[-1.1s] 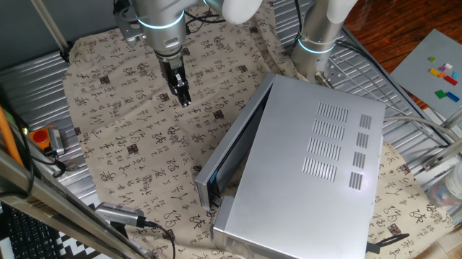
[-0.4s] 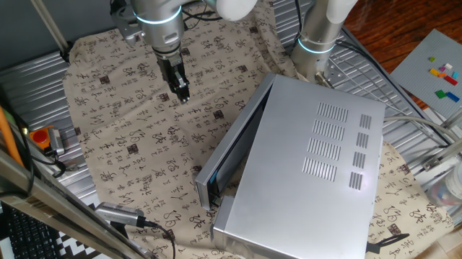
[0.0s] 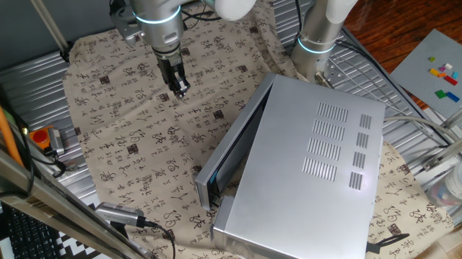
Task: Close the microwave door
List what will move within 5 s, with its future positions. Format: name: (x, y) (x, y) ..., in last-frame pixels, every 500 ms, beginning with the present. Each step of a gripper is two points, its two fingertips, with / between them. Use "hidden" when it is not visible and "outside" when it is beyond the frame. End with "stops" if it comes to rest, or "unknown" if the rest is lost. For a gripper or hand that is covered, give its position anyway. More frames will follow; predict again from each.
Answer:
robot gripper: (179, 97)/(184, 94) (180, 96)/(185, 93) (184, 105)/(189, 102) (189, 114)/(194, 111) (190, 113)/(195, 110) (190, 113)/(195, 110) (191, 115)/(196, 112) (199, 126)/(204, 123) (206, 133)/(211, 130) (214, 137)/(219, 135) (221, 139)/(227, 136)

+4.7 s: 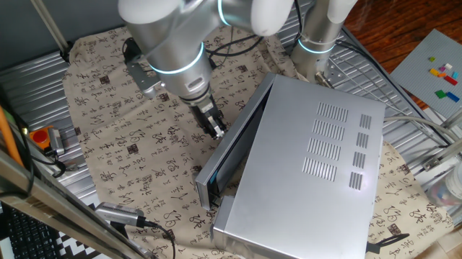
silver microwave door: (235, 142) (235, 142) (239, 143) (244, 141) (245, 140) stops
robot gripper: (218, 139)/(223, 136) (224, 140)/(229, 137) (224, 142)/(230, 140) (230, 144)/(235, 141) (232, 147)/(238, 145) (232, 148)/(238, 145) (236, 149)/(241, 146) (236, 147)/(241, 144) (237, 149)/(242, 147) (235, 151)/(240, 148) (230, 147)/(235, 144)

